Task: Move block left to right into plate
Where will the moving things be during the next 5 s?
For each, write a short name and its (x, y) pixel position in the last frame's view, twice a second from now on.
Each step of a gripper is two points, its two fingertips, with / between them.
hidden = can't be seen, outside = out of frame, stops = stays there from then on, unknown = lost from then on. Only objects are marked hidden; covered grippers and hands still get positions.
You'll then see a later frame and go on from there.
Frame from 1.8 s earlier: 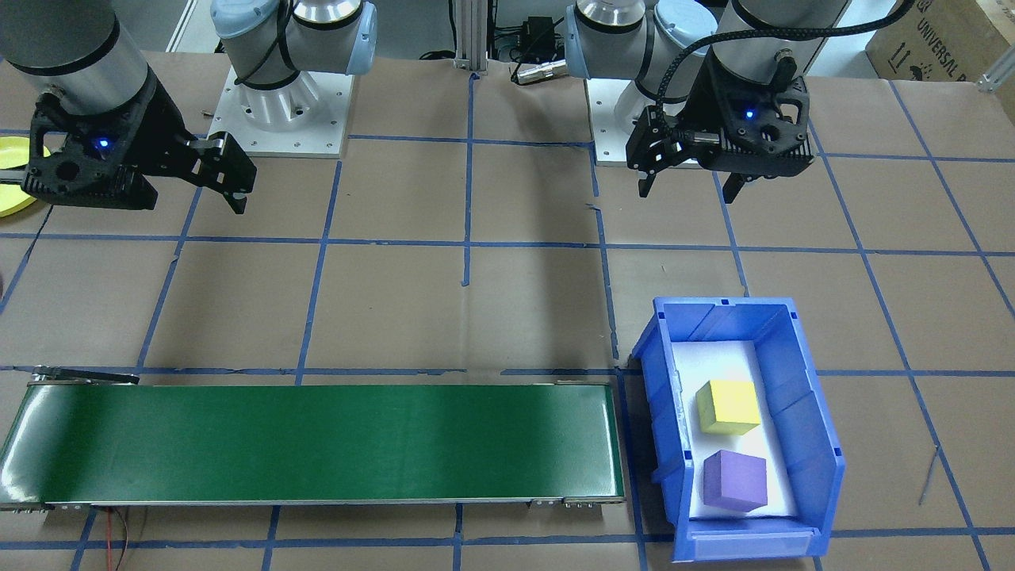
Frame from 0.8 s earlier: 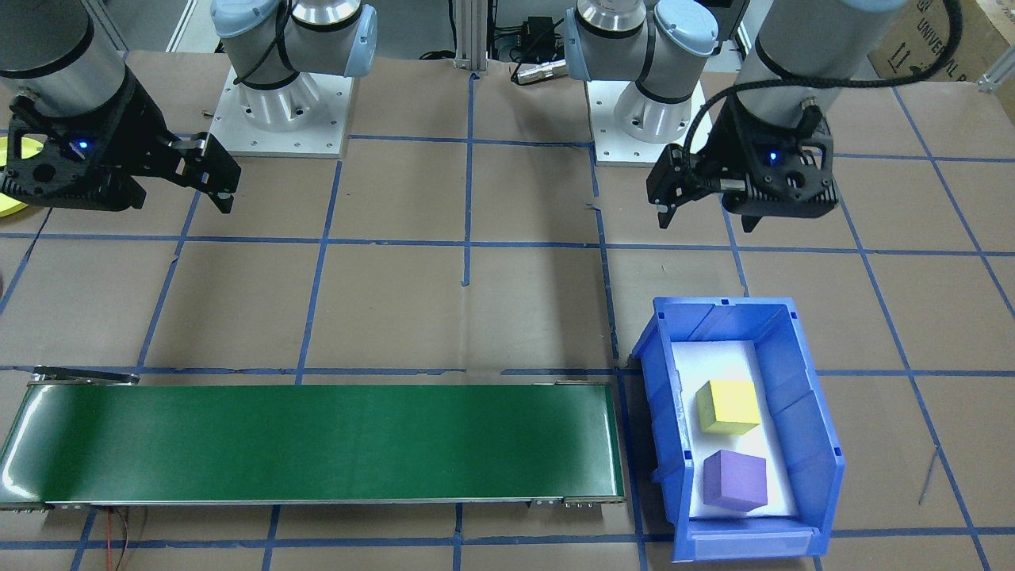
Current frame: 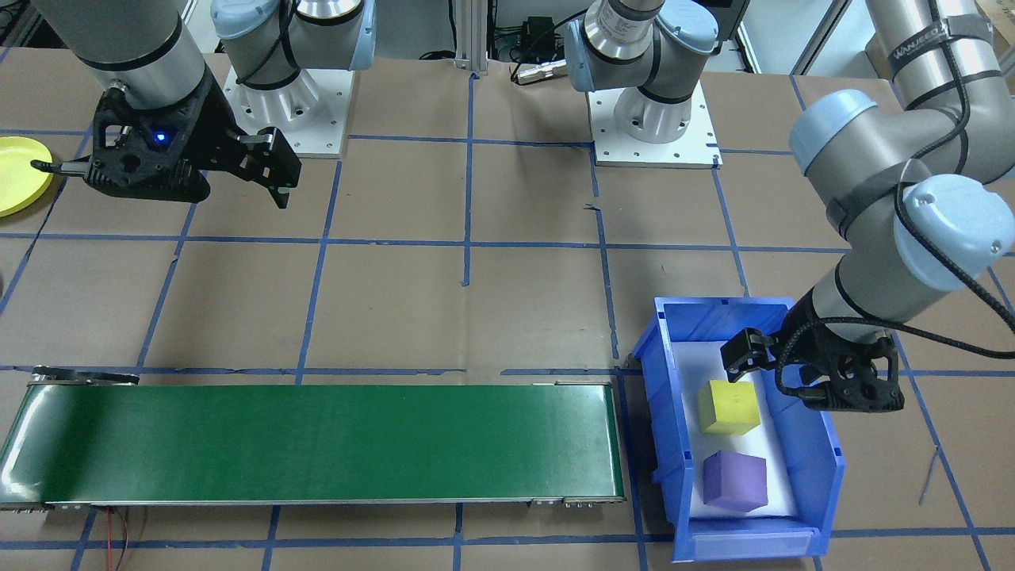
yellow block: (730, 406) (730, 406) (730, 406) (725, 408) (717, 412) (709, 416) (624, 425) (544, 435) (525, 433) (506, 432) (481, 431)
left gripper: (282, 208)/(274, 182) (280, 209)/(272, 184) (278, 210)/(271, 185) (276, 212)/(268, 186) (274, 213)/(266, 187) (271, 214)/(263, 189) (269, 214)/(262, 189) (266, 214)/(260, 189) (263, 219)/(257, 193) (260, 223)/(254, 196) (279, 287)/(272, 260)
right gripper: (733, 379)/(806, 387) (721, 394)/(787, 401) (709, 408)/(769, 415) (699, 415)/(756, 421) (691, 415)/(748, 419) (683, 414)/(740, 417) (597, 425)/(654, 429) (519, 436)/(575, 441) (546, 435)/(612, 439) (573, 433)/(649, 437) (630, 445)/(706, 452)

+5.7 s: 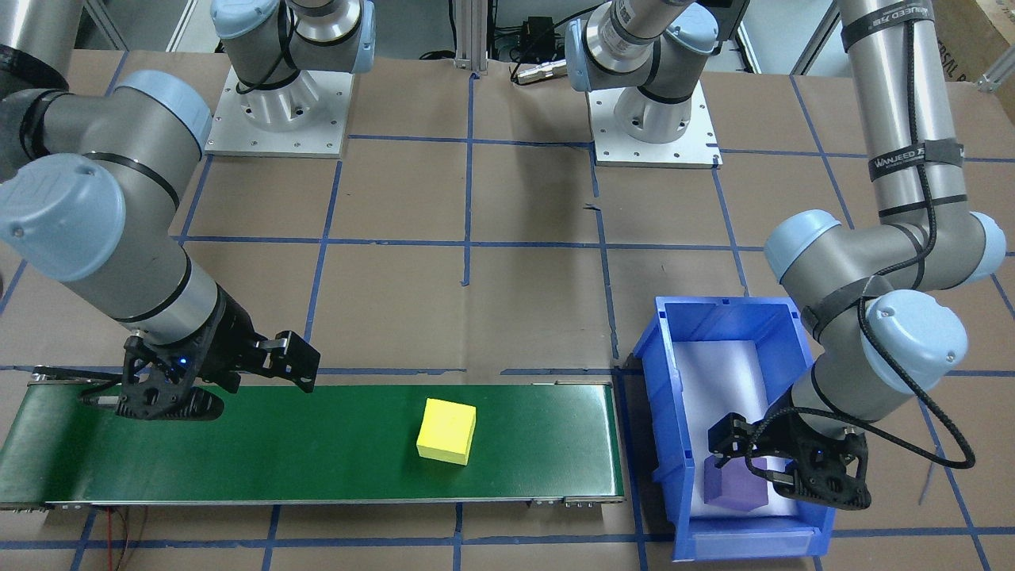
yellow block: (446, 431) (421, 431) (395, 431) (369, 432) (343, 433) (317, 435) (275, 437) (189, 419) (19, 358) hidden hidden
purple block: (734, 481) (734, 481) (741, 481) (715, 468) (653, 444) (590, 420) (569, 427) (546, 431) (518, 428) (493, 428) (468, 428)
left gripper: (309, 390)/(301, 365) (332, 408)/(323, 383) (347, 419)/(338, 394) (352, 423)/(342, 398) (353, 424)/(341, 400) (353, 425)/(339, 403) (310, 438)/(300, 413) (220, 424)/(215, 399) (43, 361)/(41, 336) outside outside
right gripper: (717, 465)/(788, 479) (710, 468)/(776, 482) (716, 472)/(776, 486) (691, 462)/(748, 475) (626, 436)/(684, 450) (561, 411)/(620, 425) (545, 410)/(610, 426) (545, 373)/(618, 389) (576, 265)/(664, 276) (597, 235)/(684, 244) (617, 209)/(703, 216)

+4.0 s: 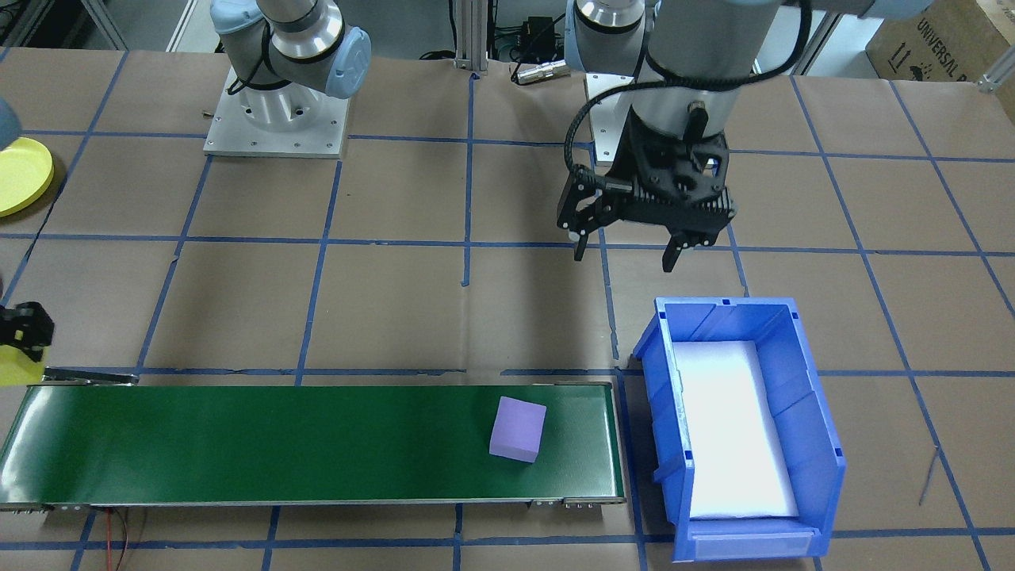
yellow block: (11, 355) hidden hidden hidden hidden hidden (2, 168) (7, 173) (10, 176) (10, 176) hidden
purple block: (517, 428) (492, 428) (466, 428) (441, 429) (416, 430) (391, 430) (367, 430) (343, 430) (318, 430) (293, 430) (266, 430)
left gripper: (35, 358)/(33, 333) outside outside outside outside outside outside outside outside (117, 301)/(109, 276) (151, 335)/(142, 312)
right gripper: (577, 260)/(666, 271) (598, 234)/(685, 243) (618, 209)/(703, 215) (630, 197)/(717, 202) (643, 185)/(730, 188) (646, 185)/(733, 189) (653, 192)/(739, 196) (675, 196)/(760, 197) (682, 198)/(767, 199) (675, 198)/(761, 200) (670, 198)/(755, 201)

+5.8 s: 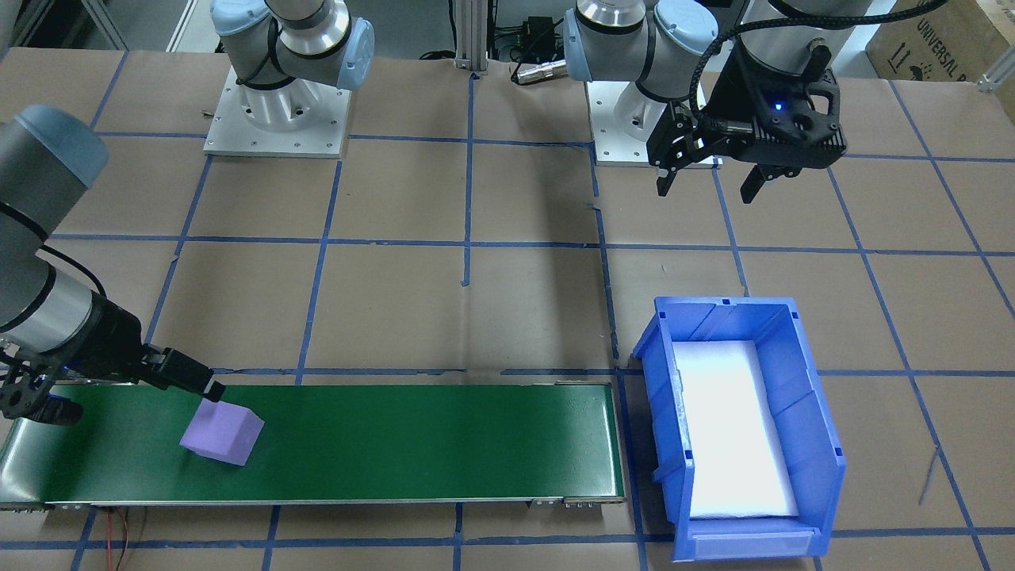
purple block: (220, 431) (198, 434) (174, 435) (112, 423) (50, 411) hidden hidden hidden hidden hidden hidden
left gripper: (217, 400)/(206, 382) (214, 428)/(205, 408) (208, 454)/(200, 432) (150, 434)/(143, 410) (92, 414)/(87, 387) outside outside outside outside outside outside

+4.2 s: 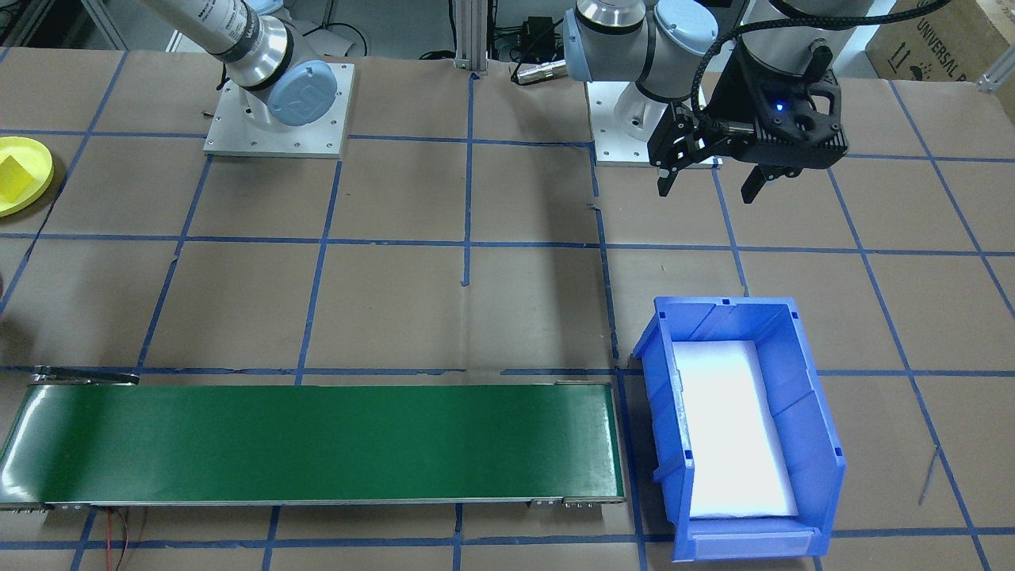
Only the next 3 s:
left gripper: outside outside (13, 257)/(6, 233) (45, 238)/(40, 214) (114, 214)/(111, 190) (191, 210)/(187, 186) (267, 206)/(263, 181)

